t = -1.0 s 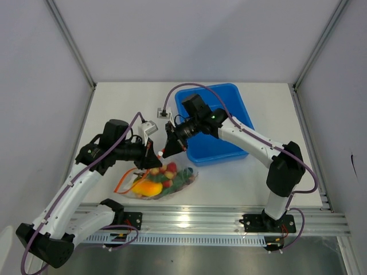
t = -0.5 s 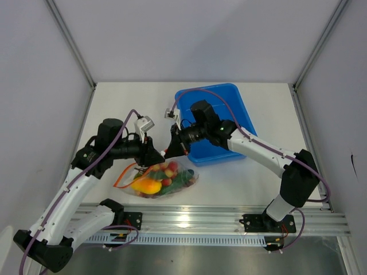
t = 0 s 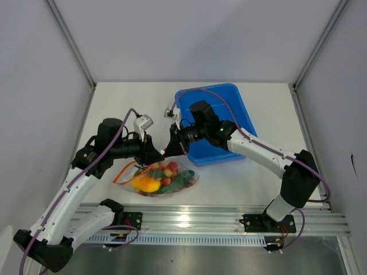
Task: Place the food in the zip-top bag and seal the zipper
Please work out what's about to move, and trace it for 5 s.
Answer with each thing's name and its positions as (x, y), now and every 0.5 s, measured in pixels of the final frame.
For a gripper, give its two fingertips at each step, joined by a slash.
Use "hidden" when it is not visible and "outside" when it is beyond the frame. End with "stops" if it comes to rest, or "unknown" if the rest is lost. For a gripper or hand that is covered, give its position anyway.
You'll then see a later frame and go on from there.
clear zip-top bag of toy food with orange zipper: (157, 176) (157, 177) (157, 177) (157, 176) (156, 176) (156, 178) (156, 178) (156, 178) (155, 178) (159, 173) (164, 164)
robot's left gripper: (162, 156)/(164, 158) (159, 150)/(164, 154) (161, 152)/(164, 154) (160, 154)/(160, 154) (156, 155)/(156, 155) (155, 158)/(155, 159) (156, 160)/(156, 160) (156, 160)/(156, 160) (155, 161)/(155, 161) (155, 158)/(155, 158) (152, 159)/(152, 159)
robot's right gripper: (163, 156)/(163, 156) (161, 159)/(161, 159) (161, 158)/(161, 158) (161, 155)/(161, 155) (159, 154)/(159, 154) (160, 153)/(161, 151) (160, 157)/(160, 154) (156, 158)/(157, 156) (156, 158)/(156, 158) (165, 143)/(165, 143) (182, 128)/(182, 128)

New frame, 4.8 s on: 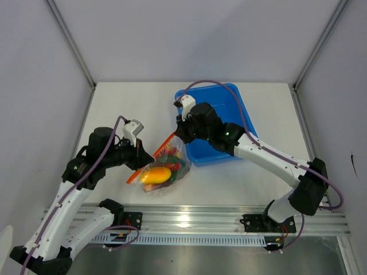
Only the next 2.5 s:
clear zip-top bag of toy food with orange zipper: (162, 166) (167, 160) (166, 158) (159, 148) (156, 143) (154, 142)
robot's left gripper: (153, 159)/(153, 159) (147, 162)/(147, 162) (136, 166)/(136, 166) (110, 155)/(130, 154) (126, 151)/(144, 153) (137, 152)/(153, 155)
robot's right gripper: (176, 132)/(176, 132) (187, 125)/(187, 125) (185, 126)/(185, 126) (172, 118)/(172, 118) (159, 117)/(170, 114) (174, 116)/(193, 109)

